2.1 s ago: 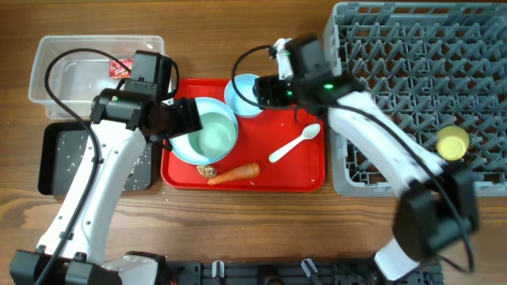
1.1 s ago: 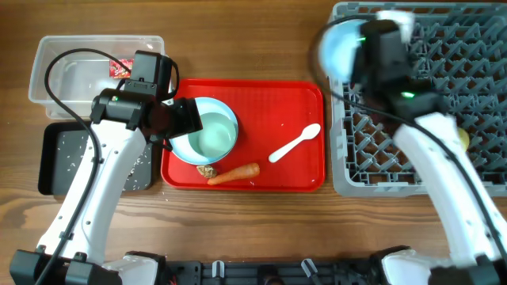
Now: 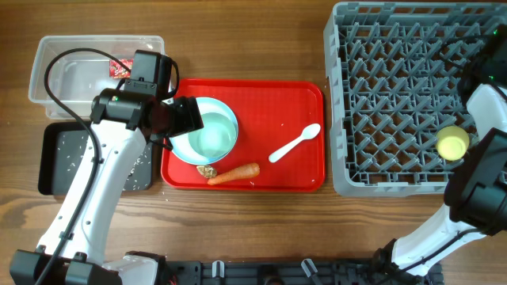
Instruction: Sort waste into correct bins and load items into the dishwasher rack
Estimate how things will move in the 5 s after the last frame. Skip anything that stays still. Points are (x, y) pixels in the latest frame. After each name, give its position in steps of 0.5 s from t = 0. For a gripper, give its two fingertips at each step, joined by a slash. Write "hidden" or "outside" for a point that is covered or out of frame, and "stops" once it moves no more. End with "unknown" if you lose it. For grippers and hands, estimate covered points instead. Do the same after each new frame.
light blue bowl: hidden (497, 92) (482, 88) (481, 88) (481, 88) (481, 88) (481, 88) (481, 88) (481, 88) (474, 91) (474, 91)
pale green bowl: (212, 135) (212, 135) (212, 135) (212, 135) (215, 132) (220, 127) hidden hidden (480, 62) (438, 62) (417, 68)
light blue plate: (202, 131) (202, 131) (202, 131) (202, 131) (204, 130) (215, 127) (237, 119) (250, 115) stops
robot's left gripper: (166, 127)/(198, 118) (166, 127)/(198, 117) (166, 127)/(199, 117) (123, 150)/(159, 125) (116, 154)/(149, 125) (116, 154)/(149, 125) (117, 154)/(149, 124) (117, 153)/(149, 124) (117, 152)/(149, 123) stops
robot's right gripper: outside outside (475, 59)/outside (266, 87)/(291, 75) (235, 127)/(245, 125) (264, 120)/(264, 120) (318, 72)/(318, 72) outside (488, 61)/(488, 61) (438, 77)/(443, 76) (403, 76)/(430, 76)

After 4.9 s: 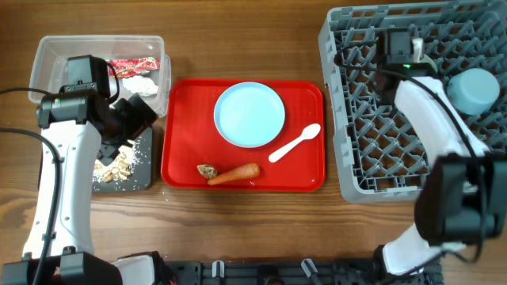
light blue plate: (250, 115) (250, 115) (250, 115) (289, 61) (411, 33) (372, 55) (356, 67) stops
robot's right gripper: (410, 86)/(428, 85) (322, 73)/(342, 70) (276, 115)/(288, 114) (311, 72)/(312, 72) (443, 44)/(443, 44) (367, 62)/(381, 59) (307, 86)/(335, 81) (280, 131)/(308, 140) (279, 141)/(303, 150) (291, 144)/(294, 145) (293, 139)/(294, 140)

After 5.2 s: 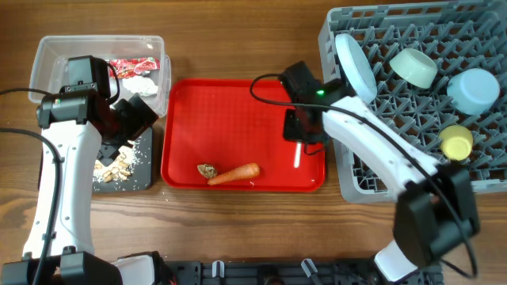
white plastic spoon: (299, 136) (353, 133) (361, 141) (358, 152) (356, 157) stops
orange carrot: (235, 173) (235, 173) (235, 173) (235, 173) (235, 173) (235, 173) (235, 173) (235, 172) (231, 165) (160, 136) (85, 148)
robot's left gripper: (118, 150)/(150, 120) (118, 150)/(150, 120) (118, 150)/(150, 120) (147, 138)/(186, 121) (205, 146)/(243, 157) (231, 160)/(261, 181) (234, 162)/(257, 179) (236, 163)/(248, 172) (234, 159)/(238, 162) (150, 121)/(157, 119) (62, 145)/(66, 139)
robot's right gripper: (302, 136)/(303, 136) (352, 129)/(353, 129) (360, 135)/(363, 135) (356, 137)/(364, 135) (385, 120)/(430, 131) (384, 122)/(426, 135) stops

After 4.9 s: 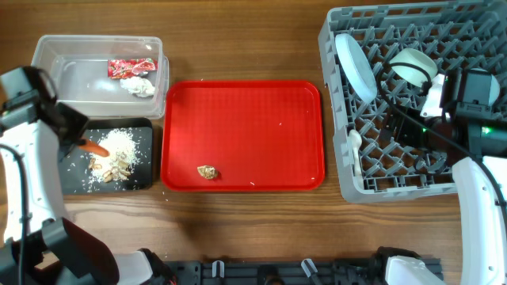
orange carrot: (84, 144) (90, 165) (93, 169) (93, 168) (90, 167) (90, 167) (91, 167) (92, 168) (93, 169) (90, 173) (87, 177)
robot's left gripper: (71, 139)/(75, 133) (79, 164)/(82, 158) (81, 175)/(91, 159) (118, 139)/(140, 121) (190, 171)/(219, 163) (201, 176)/(216, 172) (205, 173)/(207, 172) (121, 139)/(125, 135) (77, 157)/(82, 148) (81, 161)/(91, 143) (197, 124)/(197, 124)
robot's right gripper: (383, 124)/(426, 136) (383, 124)/(425, 137) (383, 124)/(425, 137) (383, 125)/(425, 137) (383, 125)/(425, 137) (383, 125)/(425, 137) (383, 125)/(425, 137) (383, 125)/(425, 138) (383, 125)/(425, 138) (383, 125)/(425, 138) (375, 123)/(415, 135)

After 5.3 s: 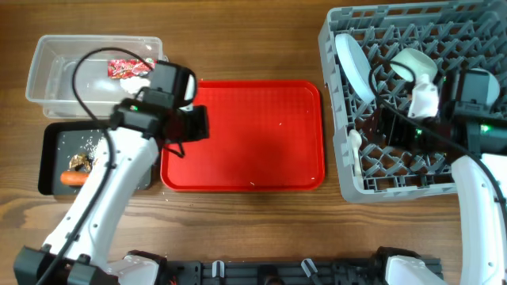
robot's left gripper: (198, 127)/(199, 127) (144, 147)/(189, 141) (117, 168)/(163, 157) (117, 173)/(163, 162) (117, 173)/(163, 162) (118, 173)/(163, 162) (118, 173)/(163, 162) (118, 173)/(163, 162) (113, 177)/(159, 164) (118, 161)/(156, 150) (133, 150)/(175, 150)
robot's right gripper: (362, 130)/(397, 137) (371, 144)/(414, 148) (384, 151)/(430, 156) (384, 151)/(430, 157) (383, 160)/(434, 158) (367, 141)/(410, 136) (360, 145)/(402, 143) stops

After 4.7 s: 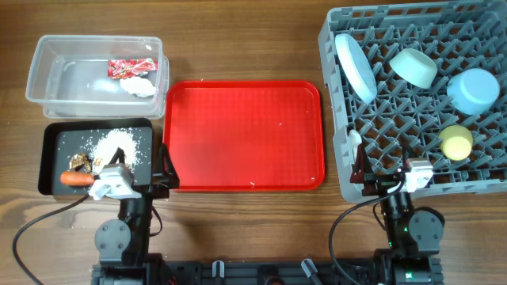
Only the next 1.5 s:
robot's left gripper: (122, 148)/(163, 144) (133, 150)/(175, 150) stops

